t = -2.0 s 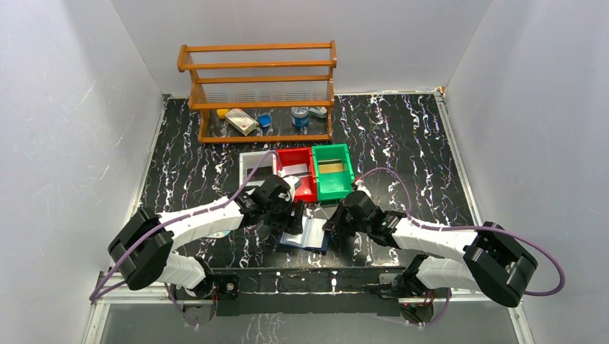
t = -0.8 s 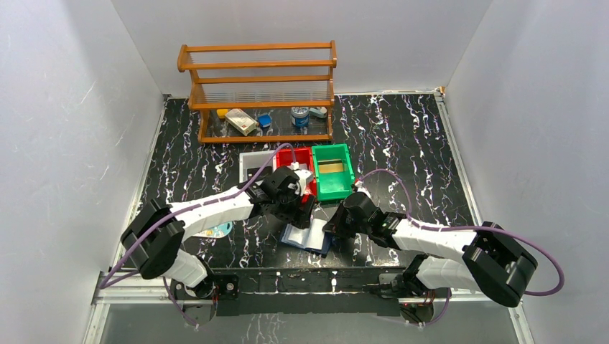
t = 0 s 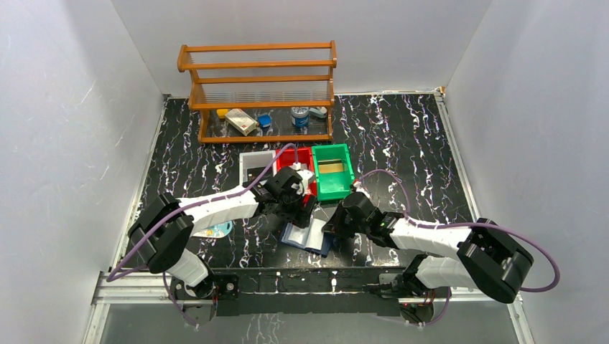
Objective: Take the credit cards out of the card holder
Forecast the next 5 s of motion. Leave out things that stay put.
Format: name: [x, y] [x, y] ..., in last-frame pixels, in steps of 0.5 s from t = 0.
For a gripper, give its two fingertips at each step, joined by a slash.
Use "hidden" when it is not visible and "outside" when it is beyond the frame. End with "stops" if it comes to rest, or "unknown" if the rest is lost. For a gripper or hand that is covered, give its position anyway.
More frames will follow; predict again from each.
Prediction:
robot's left gripper: [292, 216]/[309, 224] [299, 217]/[312, 223] [314, 230]/[322, 234] [313, 244]/[320, 247] [313, 247]/[320, 250] [305, 235]/[316, 241] [292, 222]/[308, 230] [293, 224]/[308, 232] [293, 221]/[310, 229] [296, 225]/[313, 233] [303, 230]/[319, 237]

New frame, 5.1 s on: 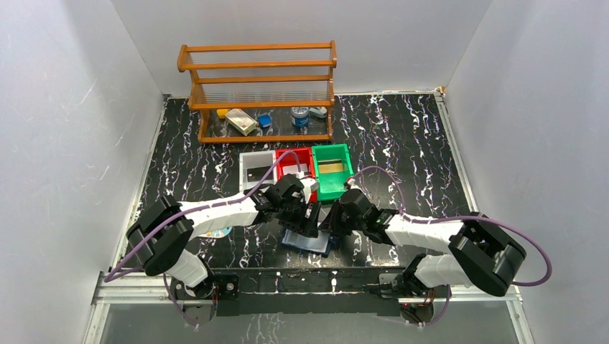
robot's left gripper: [301, 228]/[317, 236] [305, 232]/[321, 238] [296, 223]/[314, 231] [293, 224]/[311, 232] [295, 229]/[312, 236] [298, 231]/[312, 237] [305, 231]/[314, 236] [310, 234]/[319, 239] [321, 239]/[330, 244] [315, 239]/[326, 246] [299, 221]/[315, 229]
robot's right gripper: [319, 227]/[321, 228] [312, 226]/[317, 227] [316, 229]/[318, 230] [318, 229]/[319, 230] [318, 229]/[319, 230] [317, 229]/[319, 230] [317, 229]/[319, 230] [321, 228]/[327, 230] [337, 221]/[343, 226] [341, 225]/[346, 228] [330, 227]/[333, 228]

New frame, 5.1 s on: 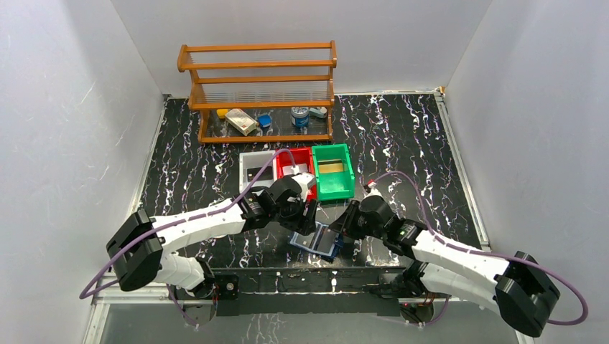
robot's left gripper: [300, 221]/[315, 229] [310, 227]/[326, 236] [310, 234]/[325, 242] [312, 236]/[326, 241] [311, 239]/[320, 239] [314, 243]/[317, 243] [315, 244]/[317, 244] [317, 238]/[321, 237] [318, 238]/[318, 238] [313, 237]/[314, 237] [312, 237]/[313, 237]

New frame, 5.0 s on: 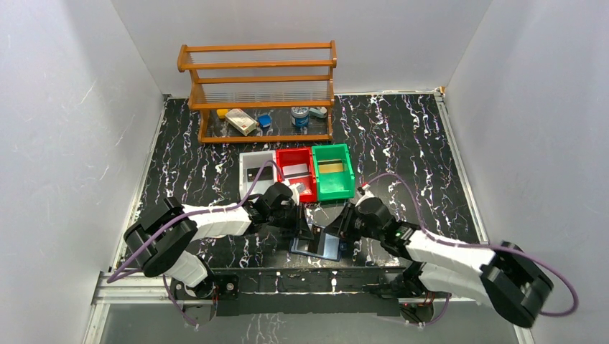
black credit card: [318, 240] [316, 240] [315, 239] [311, 235] [300, 219] [281, 210] [271, 205] hidden hidden hidden hidden
robot's left gripper: [312, 237]/[313, 237] [314, 240]/[316, 240] [314, 240]/[316, 240] [311, 235]/[312, 235] [296, 218]/[297, 218] [278, 207]/[279, 208] [271, 195]/[273, 195] [261, 175]/[262, 176] [257, 170]/[258, 171] stops
robot's right gripper: [325, 230]/[328, 232] [322, 235]/[326, 236] [322, 234]/[325, 236] [323, 234]/[327, 236] [318, 219]/[322, 220] [318, 230]/[322, 231] stops

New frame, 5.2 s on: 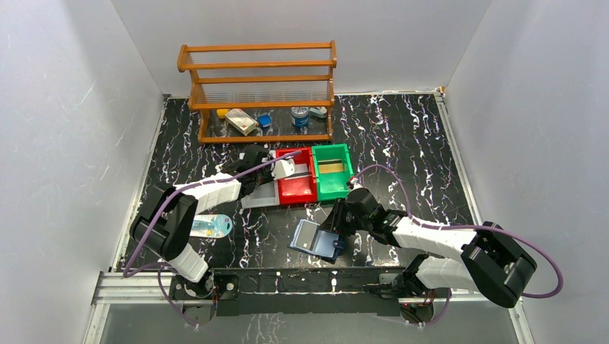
robot's left gripper: [257, 168]/[258, 173] [254, 169]/[257, 176] [252, 162]/[259, 178] [250, 158]/[259, 175] [240, 140]/[261, 154] [248, 162]/[275, 169] [284, 207]/[300, 214] [295, 227]/[307, 233] [298, 238]/[306, 242] [296, 237]/[304, 241] [297, 234]/[302, 237]
robot's right gripper: [320, 227]/[325, 229] [320, 227]/[325, 229] [320, 228]/[325, 229] [319, 226]/[324, 228] [315, 220]/[321, 222] [305, 227]/[312, 229] [311, 232]/[316, 235] [316, 234]/[320, 237] [315, 236]/[317, 237] stops

